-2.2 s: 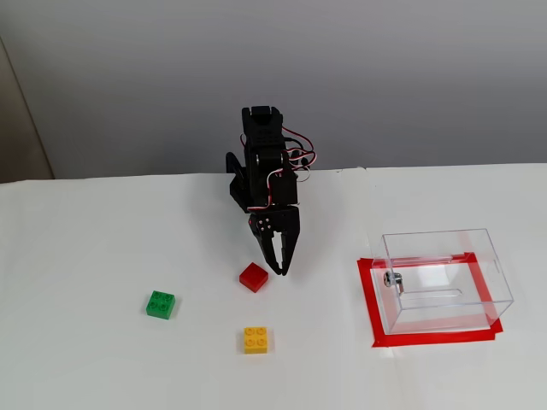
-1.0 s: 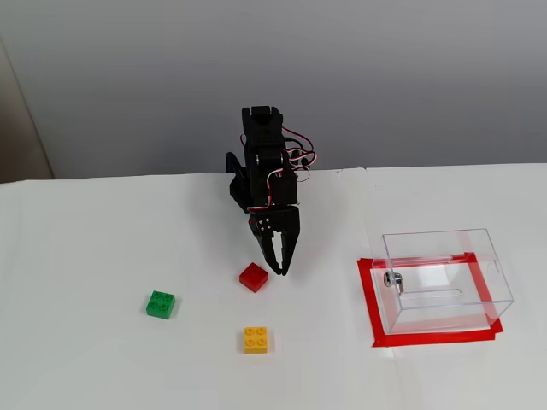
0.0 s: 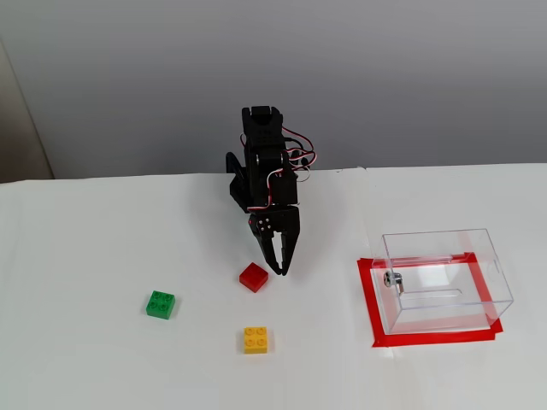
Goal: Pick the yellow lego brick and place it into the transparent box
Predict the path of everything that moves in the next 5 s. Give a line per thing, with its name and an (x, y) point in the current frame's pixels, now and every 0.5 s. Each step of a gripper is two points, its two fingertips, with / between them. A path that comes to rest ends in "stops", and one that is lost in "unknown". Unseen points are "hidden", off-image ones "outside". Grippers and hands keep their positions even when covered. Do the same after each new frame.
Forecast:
black robot gripper: (279, 274)/(284, 275) (281, 273)/(286, 273) (283, 271)/(288, 272) (272, 271)/(282, 271) (242, 272)/(265, 272) (220, 281)/(259, 281) (208, 299)/(270, 302) (212, 320)/(274, 319) (212, 335)/(274, 332) (214, 339)/(273, 335) (214, 344)/(273, 339)

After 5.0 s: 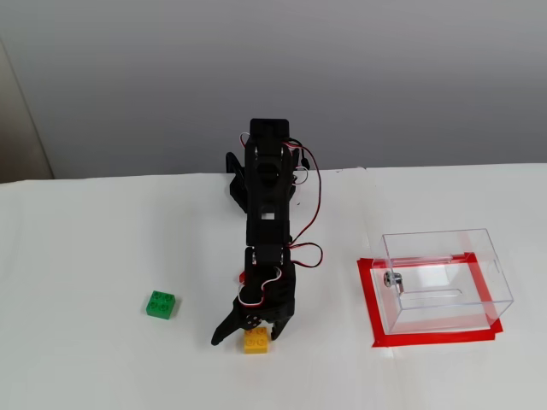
yellow lego brick: (256, 340) (260, 340) (267, 339) (334, 303) (391, 275) (440, 252) (451, 246) (444, 257) (412, 309) stops
black robot gripper: (214, 344)/(273, 339) (237, 344)/(274, 338) (252, 343)/(279, 336) (319, 314)/(344, 297) (379, 290)/(396, 267) (431, 268)/(440, 242) (444, 263)/(450, 235) (445, 263)/(452, 234) (442, 268)/(453, 243) (439, 260)/(447, 244) (384, 261)/(390, 257)

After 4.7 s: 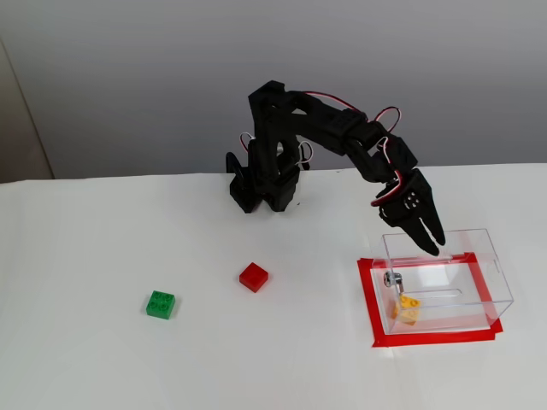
black robot gripper: (437, 255)/(443, 244) (349, 266)/(355, 265) (310, 274)/(316, 274) (304, 277)/(309, 277) (303, 273)/(308, 273) (302, 274)/(307, 274) (291, 276)/(296, 276) (287, 275)/(292, 275) (281, 276)/(286, 276) stops

